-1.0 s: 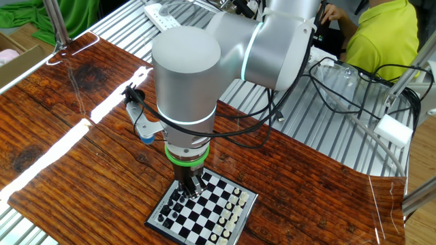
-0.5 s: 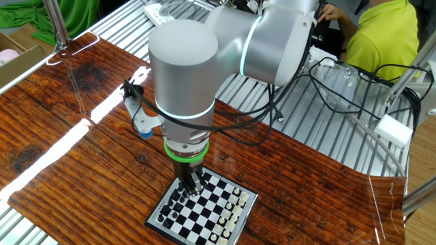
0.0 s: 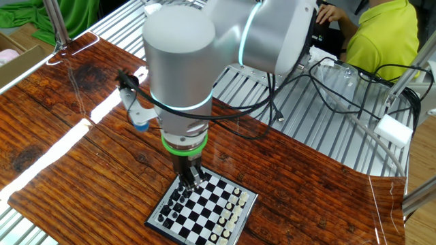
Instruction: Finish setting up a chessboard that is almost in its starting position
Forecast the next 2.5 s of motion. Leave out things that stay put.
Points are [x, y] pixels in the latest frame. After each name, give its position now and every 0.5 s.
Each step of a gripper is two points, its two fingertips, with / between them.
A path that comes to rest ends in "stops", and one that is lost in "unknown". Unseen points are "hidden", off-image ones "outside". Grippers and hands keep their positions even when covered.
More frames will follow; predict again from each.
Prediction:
gripper: [191, 187]/[187, 181] [186, 180]/[181, 174] [174, 160]/[172, 158] [150, 152]/[150, 152] [141, 148]/[141, 148] [141, 144]/[141, 144]

